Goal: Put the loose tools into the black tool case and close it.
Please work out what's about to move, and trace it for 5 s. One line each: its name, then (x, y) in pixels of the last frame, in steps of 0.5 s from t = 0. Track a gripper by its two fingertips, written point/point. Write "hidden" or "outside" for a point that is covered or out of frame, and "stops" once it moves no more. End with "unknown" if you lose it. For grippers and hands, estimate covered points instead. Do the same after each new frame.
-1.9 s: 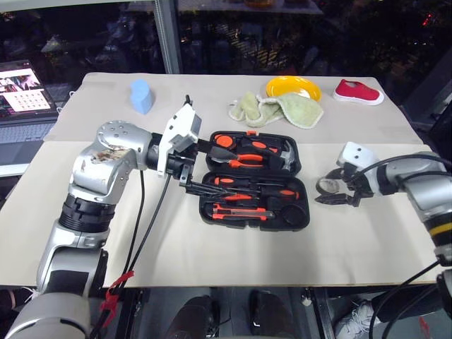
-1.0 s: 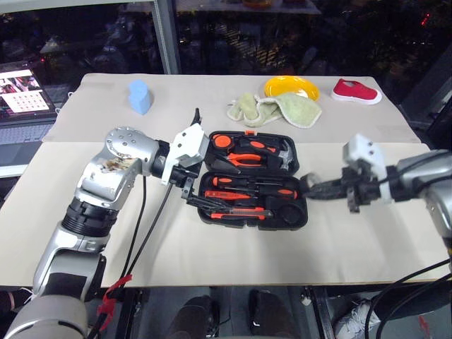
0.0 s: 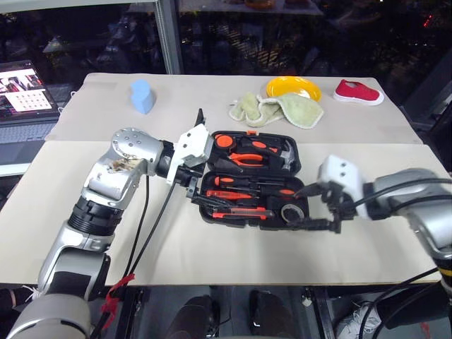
roll of black tape: (292, 214) (293, 214) (294, 215) (296, 227) (297, 241) (298, 246) (298, 246) (298, 246) (298, 245) (299, 225) (302, 234)
black tool case: (253, 182) (253, 182) (254, 182) (254, 192) (253, 206) (253, 210) (253, 210) (252, 210) (251, 208) (255, 182) (261, 189)
left gripper: (237, 206)/(244, 170) (221, 196)/(225, 174) (204, 187)/(206, 181) (199, 204)/(200, 201) (195, 223)/(196, 220) (196, 200)/(197, 196) (201, 182)/(202, 179) (203, 183)/(204, 179) (201, 182)/(202, 179) (203, 163)/(203, 160) (209, 170)/(208, 167)
right gripper: (285, 225)/(294, 195) (299, 204)/(304, 187) (306, 194)/(308, 189) (308, 202)/(310, 200) (309, 219)/(311, 216) (308, 203)/(321, 194) (298, 186)/(307, 178) (292, 184)/(293, 181) (293, 182)/(294, 179) (300, 160)/(302, 157) (305, 174)/(307, 171)

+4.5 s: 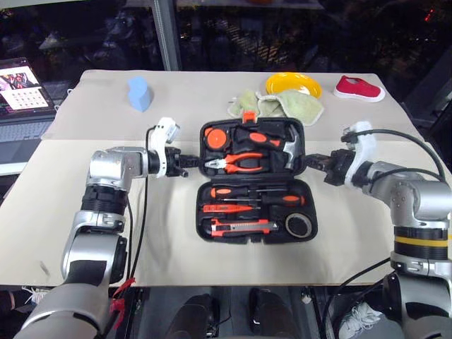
roll of black tape: (299, 225) (302, 234) (297, 236) (280, 242) hidden hidden hidden hidden hidden hidden hidden
black tool case: (255, 182) (261, 189) (260, 187) (250, 198) (244, 215) (242, 222) (246, 215) (251, 209) stops
left gripper: (203, 163)/(203, 160) (209, 170)/(208, 167) (209, 169)/(207, 165) (202, 173)/(200, 169) (179, 178)/(166, 164) (195, 172)/(187, 163) (209, 180)/(210, 177) (209, 198)/(211, 195) (231, 198)/(233, 196) (248, 198)/(250, 196) (249, 198)/(251, 196)
right gripper: (300, 160)/(302, 157) (305, 174)/(307, 171) (307, 177)/(309, 174) (302, 197)/(305, 194) (303, 250)/(311, 237) (287, 272)/(292, 263) (283, 248)/(285, 246) (293, 225)/(295, 223) (283, 239)/(285, 237) (275, 251)/(277, 249) (272, 242)/(274, 240)

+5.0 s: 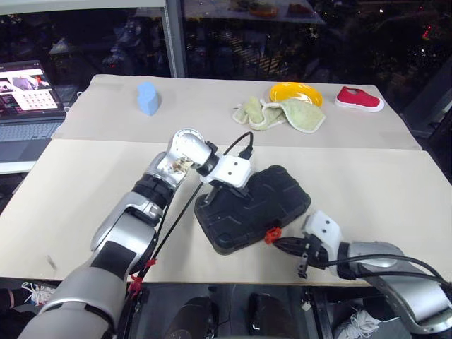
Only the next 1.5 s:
left gripper: (249, 198)/(251, 196) (251, 198)/(254, 196) (234, 201)/(239, 192) (216, 203)/(225, 189)
right gripper: (272, 242)/(274, 240) (269, 239)/(273, 236) (284, 238)/(290, 228) (299, 237)/(308, 220)

